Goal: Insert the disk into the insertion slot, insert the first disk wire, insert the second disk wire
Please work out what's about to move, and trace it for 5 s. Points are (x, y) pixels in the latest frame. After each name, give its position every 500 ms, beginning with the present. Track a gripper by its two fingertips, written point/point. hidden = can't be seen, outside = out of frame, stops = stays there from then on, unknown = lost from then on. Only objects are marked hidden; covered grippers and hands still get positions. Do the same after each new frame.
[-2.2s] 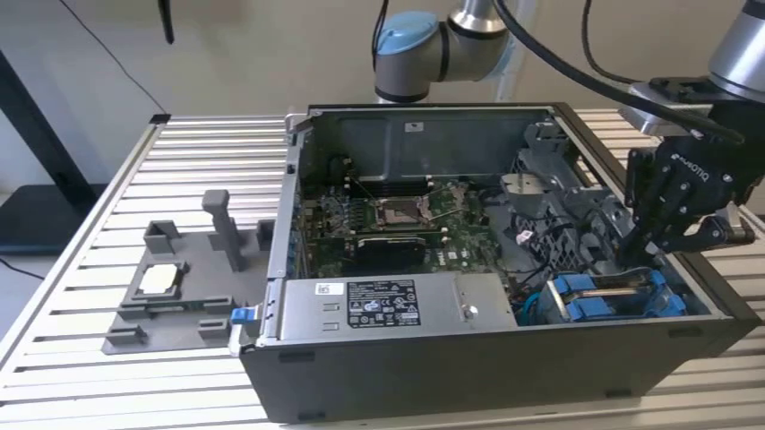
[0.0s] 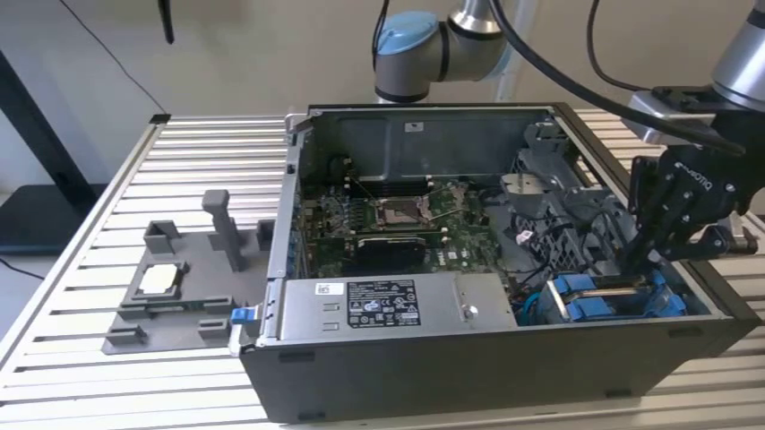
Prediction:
gripper: (629, 260)/(634, 267) (628, 262)/(633, 269) (628, 263)/(632, 270) (627, 264)/(632, 271) (626, 265)/(631, 272) (625, 267)/(630, 274) (624, 267)/(629, 274) (623, 266)/(630, 276) (628, 257)/(637, 269) (639, 242)/(649, 255) (648, 230)/(659, 243)

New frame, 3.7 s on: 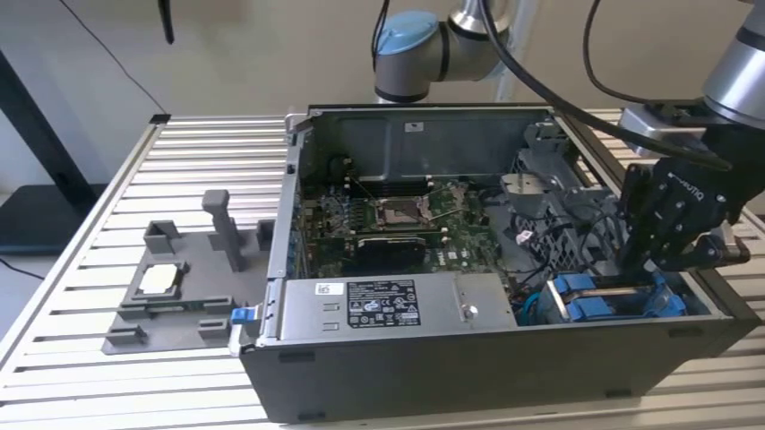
gripper: (623, 264)/(632, 276) (632, 251)/(642, 264) (643, 237)/(653, 249) (650, 227)/(661, 240) (650, 227)/(661, 239) (643, 224)/(654, 236) (632, 219)/(642, 231) (618, 213)/(627, 225) (607, 212)/(616, 223) (600, 212)/(609, 223) (592, 212)/(600, 224)

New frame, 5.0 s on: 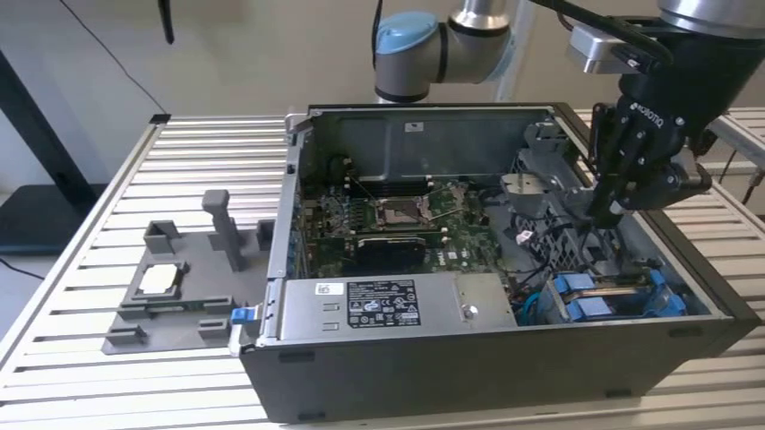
gripper: (592, 212)/(600, 224) (584, 213)/(592, 225) (578, 215)/(586, 226) (574, 216)/(582, 228) (571, 218)/(579, 230) stops

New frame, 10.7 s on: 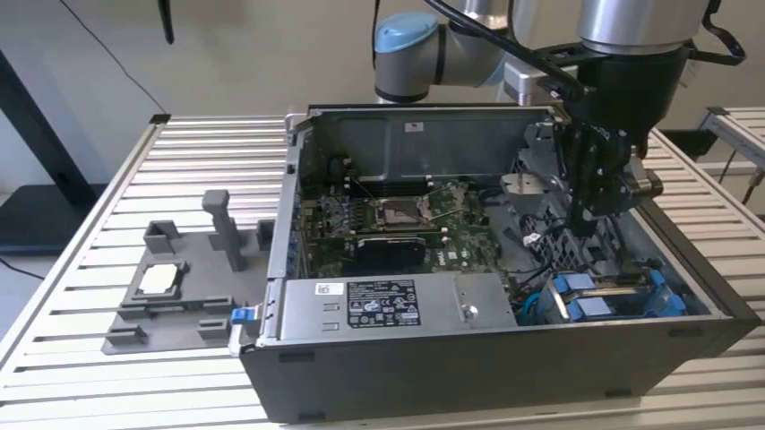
gripper: (576, 226)/(579, 230) (577, 226)/(579, 230) (581, 230)/(584, 233) (590, 235)/(593, 239) (598, 242)/(602, 246) (605, 249)/(609, 253) (602, 245)/(605, 249) (598, 238)/(601, 242) (601, 240)/(604, 245) (605, 244)/(607, 248) (607, 247)/(610, 252)

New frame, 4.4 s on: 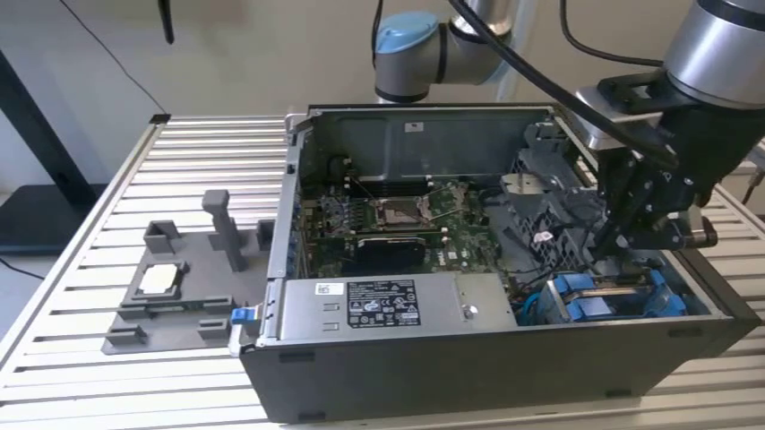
gripper: (604, 243)/(607, 248) (606, 246)/(609, 251) (609, 251)/(612, 255) (609, 254)/(611, 258) (609, 256)/(611, 261) (609, 259)/(611, 264) (609, 261)/(611, 266) stops

